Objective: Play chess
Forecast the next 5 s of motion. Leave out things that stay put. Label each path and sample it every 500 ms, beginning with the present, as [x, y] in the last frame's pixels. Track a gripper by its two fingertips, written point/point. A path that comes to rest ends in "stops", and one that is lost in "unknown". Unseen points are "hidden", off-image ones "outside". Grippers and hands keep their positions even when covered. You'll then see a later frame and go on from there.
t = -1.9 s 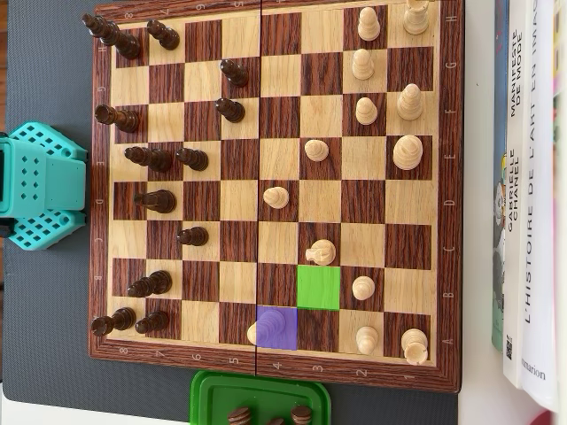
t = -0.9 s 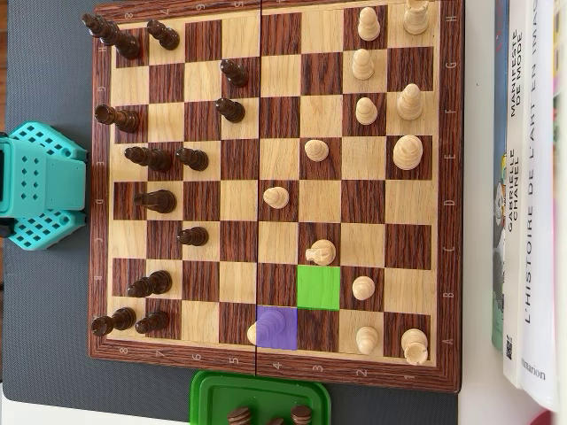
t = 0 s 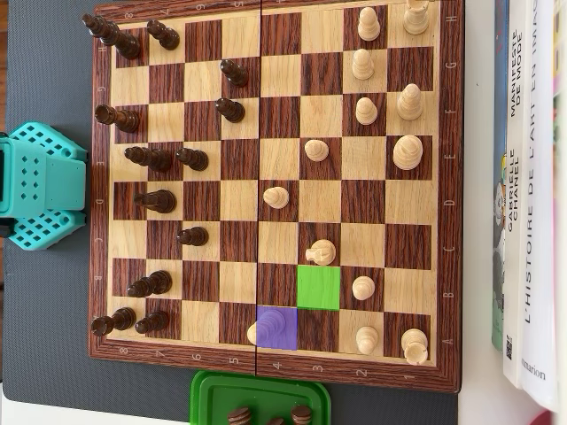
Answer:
gripper: outside outside outside outside outside outside [164, 156]/[160, 193] [193, 254]/[189, 282] [181, 308]/[177, 336] [226, 304]/[225, 331] [255, 310]/[254, 336]

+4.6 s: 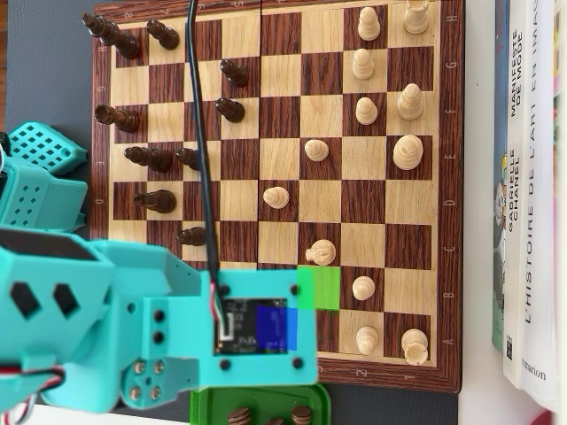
gripper: [233, 306]/[232, 333] [258, 311]/[258, 336] [258, 325]/[257, 350] [260, 318]/[260, 342] [261, 313]/[261, 336] [261, 314]/[261, 337] [261, 314]/[261, 337] [260, 314]/[260, 324] [260, 314]/[260, 324] [265, 312]/[265, 322] [280, 270]/[281, 280]

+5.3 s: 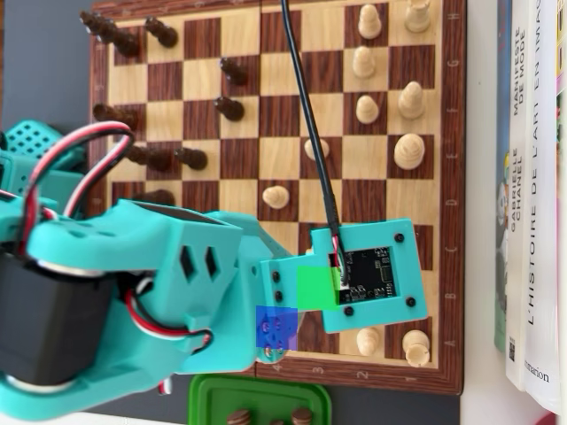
gripper: [297, 273]/[298, 283] [302, 275]/[303, 285] [308, 275]/[309, 284] [308, 276]/[309, 287] [307, 277]/[309, 296] [307, 277]/[309, 299] [295, 281]/[296, 306] [275, 262]/[276, 292] [272, 188]/[270, 223] [163, 117]/[158, 168] outside

